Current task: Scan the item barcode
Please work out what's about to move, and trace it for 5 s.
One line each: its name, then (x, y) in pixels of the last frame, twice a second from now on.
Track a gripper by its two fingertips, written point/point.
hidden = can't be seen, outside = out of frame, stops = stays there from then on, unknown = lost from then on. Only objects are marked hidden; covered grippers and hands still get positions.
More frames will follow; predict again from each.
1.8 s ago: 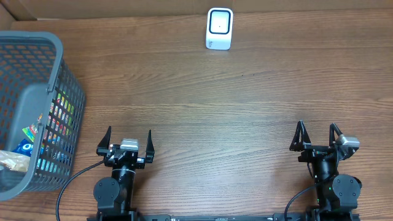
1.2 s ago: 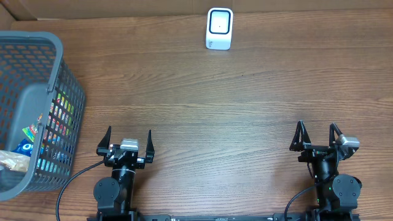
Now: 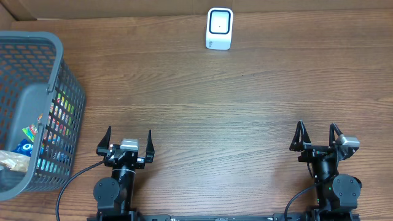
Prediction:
beige and brown snack pouch: (10, 160) (10, 160) (10, 160) hidden hidden hidden (10, 160) (10, 160) hidden hidden (19, 123)
robot's left gripper: (113, 127)/(147, 131) (113, 128)/(146, 129) (103, 109)/(138, 106) (111, 66)/(145, 66) (132, 72)/(162, 77) (46, 61)/(75, 42) outside/(10, 97) (1, 165)/(17, 132) (22, 176)/(31, 154) (29, 162)/(30, 160) (12, 107)/(13, 106)
robot's right gripper: (299, 122)/(330, 124) (300, 122)/(332, 123) (309, 103)/(346, 104) (312, 78)/(351, 81) (297, 71)/(332, 72) (296, 76)/(330, 77) (292, 83)/(325, 86) (287, 87)/(318, 90) stops

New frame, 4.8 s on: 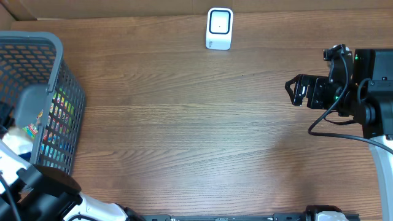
beige and brown snack pouch: (15, 141) (37, 107) (106, 112) (149, 112) (158, 115) (159, 116) stops
green Haribo candy bag: (49, 120) (49, 120) (49, 120) (49, 120) (49, 120) (49, 120) (49, 120) (49, 120) (49, 120) (49, 119) (32, 105)
robot's left gripper: (10, 129)/(10, 127) (31, 73)/(32, 72) (115, 90)/(117, 89) (147, 112)/(148, 112) (153, 118)/(161, 119) (162, 76)/(191, 75) (13, 71)/(43, 40) (2, 116)/(22, 86) (34, 128)/(54, 105) (41, 135)/(61, 115) (49, 130)/(49, 130)

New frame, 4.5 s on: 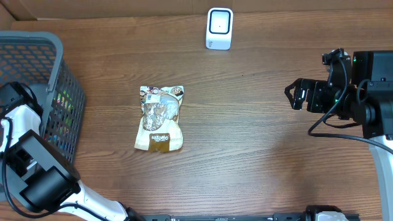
green Haribo candy bag: (49, 119) (31, 104) (13, 88) (68, 67) (158, 87) (191, 107) (198, 118) (204, 129) stops
robot's left gripper: (42, 135)/(61, 117) (50, 130)/(50, 130) (4, 88)/(4, 88) (54, 55)/(54, 55) (168, 78)/(168, 78) (191, 116)/(196, 116) (179, 105)/(194, 107) (102, 58)/(124, 51) outside/(12, 95) (24, 145)/(40, 120) (46, 151)/(52, 140)

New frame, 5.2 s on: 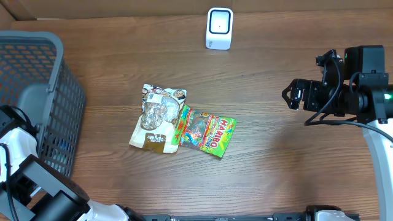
blue Oreo pack: (41, 144) (17, 120) (7, 88) (77, 86) (146, 83) (188, 103) (223, 128) (223, 128) (223, 128) (223, 129) (220, 126)
light teal tissue packet: (50, 163) (18, 142) (6, 115) (68, 112) (131, 109) (170, 135) (203, 168) stops
robot's left gripper: (49, 146)/(49, 146) (11, 118)/(11, 118) outside (9, 75)/(9, 75) (143, 76)/(143, 75) (199, 115)/(204, 115) (199, 83)/(220, 83) (156, 64)/(168, 61) (141, 62)/(157, 59) (136, 62)/(151, 58) (131, 63)/(155, 58)
robot's right gripper: (283, 95)/(313, 98) (283, 95)/(313, 98) (283, 95)/(313, 98) (283, 95)/(313, 98) (283, 95)/(313, 98) (283, 95)/(313, 98) (280, 94)/(308, 97) (248, 100)/(272, 103) (220, 118)/(239, 119) (217, 128)/(230, 128) (223, 131)/(223, 131)

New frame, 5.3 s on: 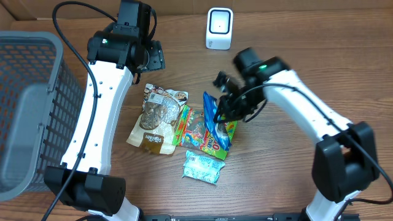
blue Oreo pack: (216, 121) (229, 95) (231, 102) (233, 106) (233, 106) (233, 106) (232, 106) (231, 107) (227, 107) (230, 99) (246, 96)
robot's left gripper: (131, 63)/(156, 58) (134, 64)/(158, 58) (134, 64)/(159, 58) (131, 59)/(163, 53) stops
robot's right gripper: (216, 121)/(216, 121) (231, 96)/(231, 96) (253, 102)/(255, 103) (252, 83)/(254, 83) (264, 88)/(269, 89) (227, 118)/(249, 117) (235, 122)/(250, 118) (238, 125)/(249, 122) (244, 128)/(245, 128) (237, 117)/(238, 117) (259, 109)/(266, 116)

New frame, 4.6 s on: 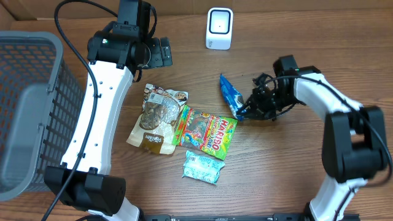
blue Oreo pack: (232, 97) (250, 95) (250, 95) (252, 94) (256, 87) (255, 84) (255, 84) (254, 84) (254, 83) (256, 85) (260, 88)
robot's right gripper: (239, 115)/(239, 116) (265, 106)/(272, 113) (255, 88)/(256, 88) (246, 109)/(246, 109) (270, 100)/(270, 100) (254, 76)/(276, 85) (241, 78)/(254, 91) (251, 83)/(258, 86) (250, 82)/(253, 85) (249, 88)/(252, 90) (272, 103)/(276, 104)

